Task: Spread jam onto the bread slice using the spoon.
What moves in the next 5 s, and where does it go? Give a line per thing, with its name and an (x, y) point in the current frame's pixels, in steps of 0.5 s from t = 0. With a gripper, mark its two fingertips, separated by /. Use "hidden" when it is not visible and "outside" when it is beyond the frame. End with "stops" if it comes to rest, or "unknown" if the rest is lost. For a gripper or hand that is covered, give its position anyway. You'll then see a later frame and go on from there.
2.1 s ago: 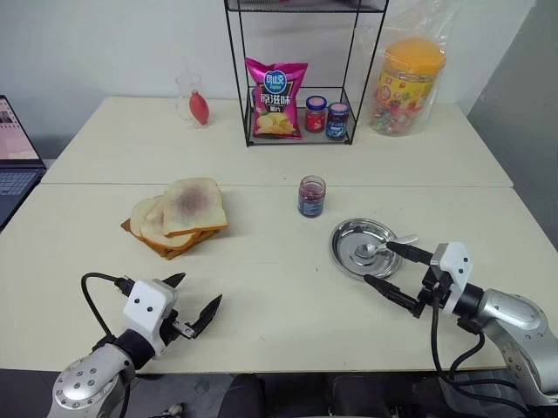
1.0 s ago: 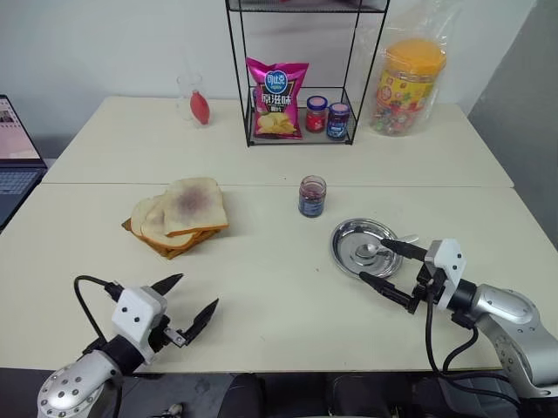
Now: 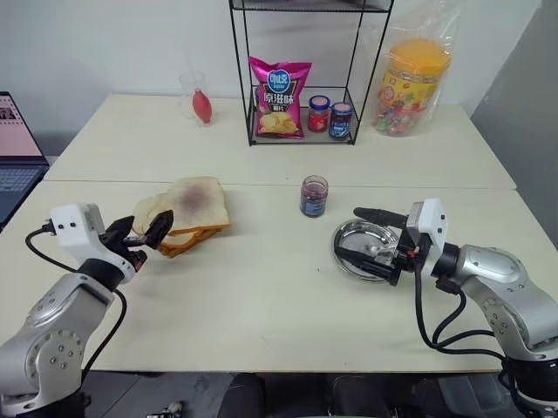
bread slice: (198, 205) (198, 205) (201, 204) (201, 204) (201, 204) (206, 205) (236, 220) (261, 247) (268, 286) (268, 275) (266, 276)
left gripper: (134, 216)/(171, 211) (133, 212)/(172, 207) (147, 204)/(185, 201) (167, 214)/(197, 206) (172, 213)/(193, 208) (181, 215)/(187, 214) (212, 223)/(216, 222) (237, 246)/(239, 247) (242, 290)/(244, 292) (243, 277)/(245, 279) (235, 280)/(250, 286)
right gripper: (354, 211)/(335, 250) (353, 219)/(335, 258) (349, 218)/(332, 259) (345, 221)/(330, 260) (345, 221)/(330, 260) (345, 221)/(330, 260) (346, 220)/(330, 260) (349, 228)/(335, 269) (356, 246)/(346, 289) stops

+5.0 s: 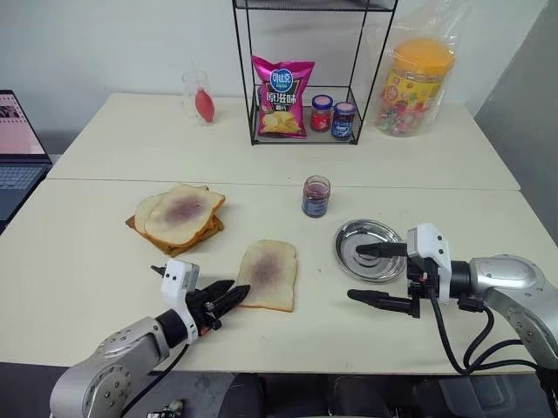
metal spoon: (388, 248) (388, 248) (388, 248) (388, 248) (387, 246) (385, 242) (383, 233) (373, 195) (338, 162) (319, 162) (313, 174)
left gripper: (235, 280)/(250, 286) (186, 239)/(217, 255) (249, 226)/(273, 271) (269, 249)/(288, 300) (271, 251)/(287, 302) (271, 249)/(287, 300) (265, 244)/(283, 293) (246, 228)/(270, 269) (229, 216)/(258, 251) (222, 216)/(254, 249) (219, 220)/(249, 252)
right gripper: (356, 249)/(347, 293) (356, 240)/(345, 284) (424, 206)/(390, 225) (432, 236)/(404, 233) (417, 233)/(400, 230) (408, 226)/(401, 227) (401, 213)/(400, 216) (391, 169)/(390, 173) (346, 133)/(345, 137) (317, 139)/(315, 142) (307, 152)/(305, 156)

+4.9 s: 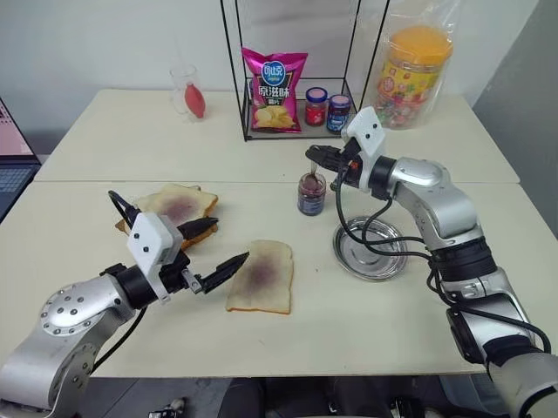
left gripper: (219, 219)/(249, 252) (219, 221)/(248, 253) (218, 225)/(248, 257) (219, 225)/(248, 259) (219, 226)/(248, 260) (220, 227)/(248, 261) (221, 228)/(250, 262) stops
right gripper: (308, 151)/(306, 154) (304, 158)/(303, 161) (307, 162)/(306, 165) (316, 159)/(315, 161) (318, 151)/(317, 154) (319, 148)/(318, 151) (317, 153)/(316, 156) (315, 159)/(314, 162) (317, 156)/(316, 158) (321, 150)/(320, 153) (324, 146)/(323, 149)

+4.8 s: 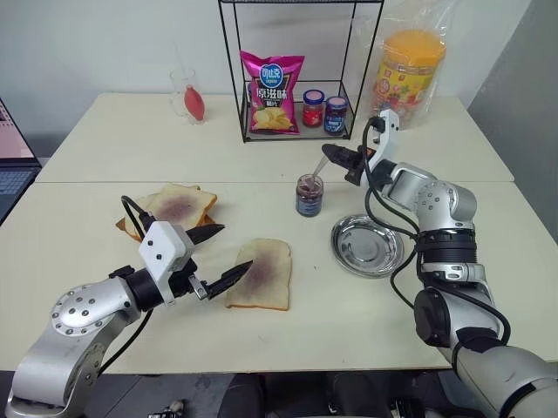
metal spoon: (317, 170) (319, 171) (321, 172) (316, 169) (313, 172) (310, 184) (311, 179) (313, 176) (315, 173) stops
right gripper: (323, 145)/(322, 149) (327, 147)/(326, 150) (331, 148)/(330, 151) (323, 145)/(322, 148) (313, 147)/(312, 151) (307, 161)/(306, 165) (313, 157)/(312, 160) (318, 153)/(317, 157) (322, 151)/(321, 155) (325, 151)/(324, 154) (327, 151)/(326, 154)

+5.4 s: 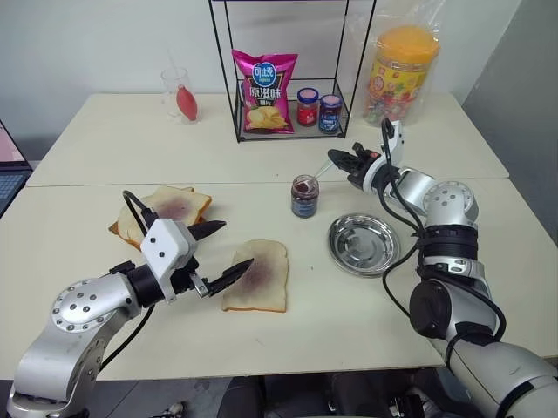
metal spoon: (318, 173) (319, 170) (320, 168) (323, 165) (322, 165) (292, 189) (266, 232) (258, 234) (259, 229) (258, 231) (256, 233)
left gripper: (227, 223)/(254, 258) (227, 223)/(255, 258) (227, 223)/(255, 258) (222, 217)/(251, 252) (211, 213)/(242, 247) (194, 235)/(225, 269) (192, 269)/(219, 307) (190, 267)/(217, 304) (191, 266)/(217, 304) (189, 268)/(215, 306) (188, 270)/(213, 309)
right gripper: (329, 151)/(328, 154) (331, 146)/(330, 150) (334, 144)/(333, 148) (339, 143)/(339, 146) (338, 142)/(338, 145) (306, 158)/(305, 162) (270, 199)/(269, 203) (255, 204)/(254, 207) (253, 203)/(252, 206) (256, 203)/(255, 206) (260, 204)/(259, 207)

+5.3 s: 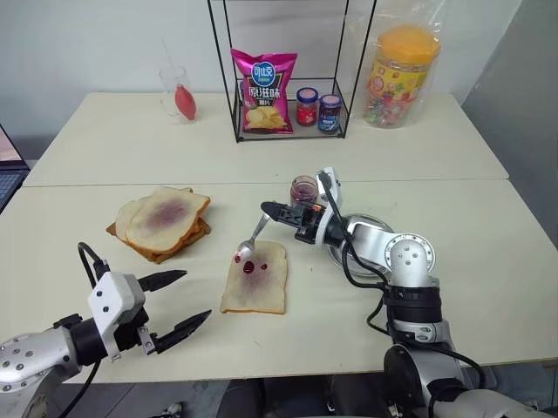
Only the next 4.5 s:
metal spoon: (255, 234) (263, 246) (270, 252) (271, 252) (273, 255) (263, 252) (271, 258) (282, 247) (347, 202) (393, 217)
round metal plate: (363, 246) (366, 246) (372, 245) (376, 243) stops
left gripper: (187, 272)/(212, 310) (189, 273)/(213, 311) (194, 274)/(216, 312) (194, 275)/(217, 315) (193, 276)/(216, 315) (193, 277)/(215, 316) (190, 280)/(212, 320) (207, 270)/(227, 313) (262, 239)/(281, 286) (268, 251)/(282, 299)
right gripper: (262, 204)/(261, 207) (270, 219)/(270, 222) (282, 225)/(281, 229) (282, 224)/(281, 227) (283, 227)/(282, 230) (273, 223)/(272, 226) (280, 232)/(279, 235) (290, 219)/(289, 222) (363, 178)/(362, 181) (411, 196)/(410, 199)

